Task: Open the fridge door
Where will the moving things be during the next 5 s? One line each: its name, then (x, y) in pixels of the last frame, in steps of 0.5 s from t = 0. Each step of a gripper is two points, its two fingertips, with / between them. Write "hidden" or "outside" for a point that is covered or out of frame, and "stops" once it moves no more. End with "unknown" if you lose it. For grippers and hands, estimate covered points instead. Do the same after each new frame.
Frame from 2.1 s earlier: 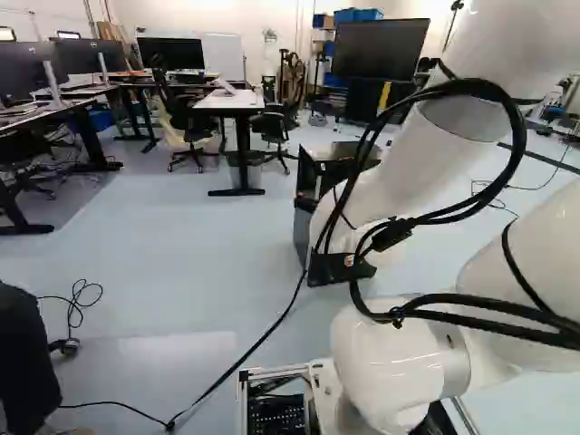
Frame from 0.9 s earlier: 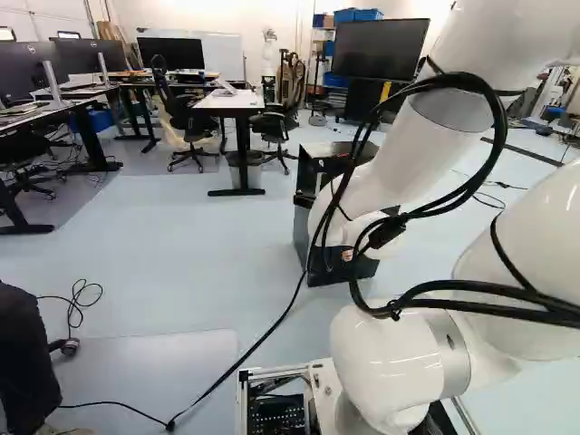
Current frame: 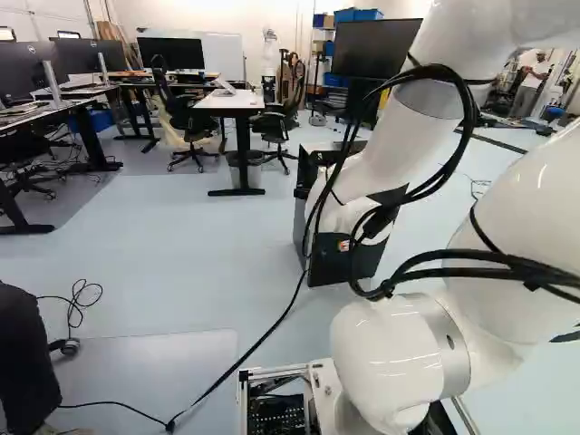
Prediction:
robot gripper: (301, 144)/(359, 148) (301, 144)/(357, 148) (301, 144)/(355, 148) (301, 145)/(354, 149) (301, 145)/(352, 149) (302, 146)/(351, 150) (303, 149)/(350, 153) (304, 154)/(350, 159) (307, 160)/(350, 164) (309, 167)/(351, 170) (310, 172)/(350, 176)

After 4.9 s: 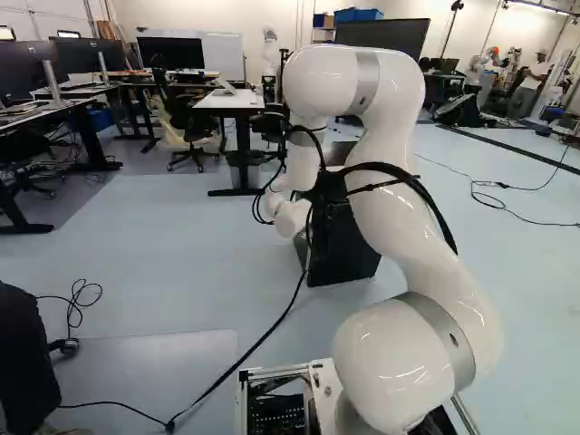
robot gripper: (310, 171)/(350, 175) (311, 177)/(349, 179) (311, 180)/(349, 182) (313, 181)/(349, 182) (315, 181)/(350, 183) (317, 181)/(352, 183) (318, 180)/(353, 182) (317, 179)/(353, 181) (316, 180)/(351, 182) stops

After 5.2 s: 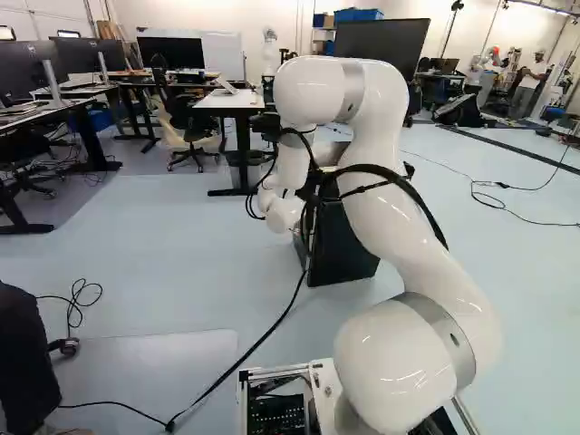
black mini fridge door: (354, 228) (354, 228) (354, 228) (359, 236) (363, 243) (369, 248) (373, 250) (374, 251) (375, 251) (379, 252) (382, 254)
robot gripper: (314, 183)/(348, 185) (316, 184)/(350, 186) (320, 185)/(353, 187) (330, 191)/(361, 191) (340, 198)/(369, 195) (354, 206)/(381, 201) (362, 212)/(388, 205) (365, 213)/(390, 206) (367, 213)/(392, 206) (374, 215)/(396, 208) (380, 217)/(401, 208)

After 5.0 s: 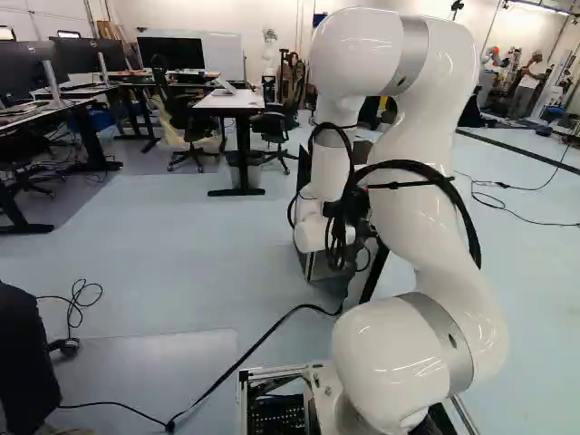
black mini fridge door: (382, 254) (385, 254) (388, 255) (396, 256) (403, 256) (410, 255) (416, 253) (422, 252) stops
robot gripper: (380, 217)/(401, 208) (385, 217)/(405, 208) (392, 217)/(410, 208) (405, 217)/(421, 208) (418, 216)/(432, 207) (430, 214)/(442, 204) (440, 212)/(451, 202) (447, 210)/(457, 199) (445, 211)/(456, 200) (434, 215)/(445, 203) (425, 215)/(439, 203)

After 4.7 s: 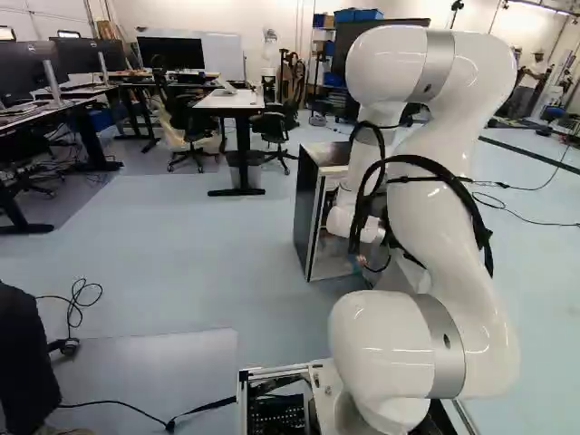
robot gripper: (430, 217)/(441, 204) (423, 215)/(437, 202) (416, 213)/(433, 201) (409, 211)/(429, 199) (392, 196)/(421, 190) (368, 181)/(408, 178) (342, 165)/(393, 167) (328, 157)/(385, 161) (322, 157)/(381, 158) (313, 153)/(375, 154) (303, 147)/(366, 150)

